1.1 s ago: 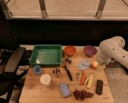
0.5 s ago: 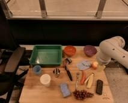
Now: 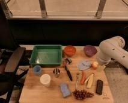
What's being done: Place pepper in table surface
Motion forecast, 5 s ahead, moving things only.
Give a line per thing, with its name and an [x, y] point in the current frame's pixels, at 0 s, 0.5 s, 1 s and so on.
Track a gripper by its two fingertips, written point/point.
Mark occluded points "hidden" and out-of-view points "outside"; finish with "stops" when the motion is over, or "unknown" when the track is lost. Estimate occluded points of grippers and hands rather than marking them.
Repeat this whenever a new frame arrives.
robot's right gripper: [99, 72]/[96, 60] [99, 72]/[96, 60] [99, 72]/[96, 60] [97, 72]/[90, 61] [93, 74]/[83, 65] [89, 76]/[80, 67] [87, 75]/[78, 67] [85, 75]/[76, 67] [85, 76]/[76, 69] [86, 78]/[78, 70] [88, 80]/[80, 72]

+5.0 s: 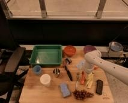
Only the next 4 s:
red-orange chili pepper: [83, 78] [82, 77] [82, 77] [82, 76] [81, 71] [80, 68] [81, 70] [82, 73] [84, 73]
robot's right gripper: [88, 80]/[80, 72] [88, 81]/[81, 74] [85, 78]/[83, 76] [84, 76]/[84, 75] [84, 70]/[83, 70] [83, 67]/[82, 67] [83, 70]/[82, 69] [85, 73]/[84, 72] [89, 76]/[84, 70]

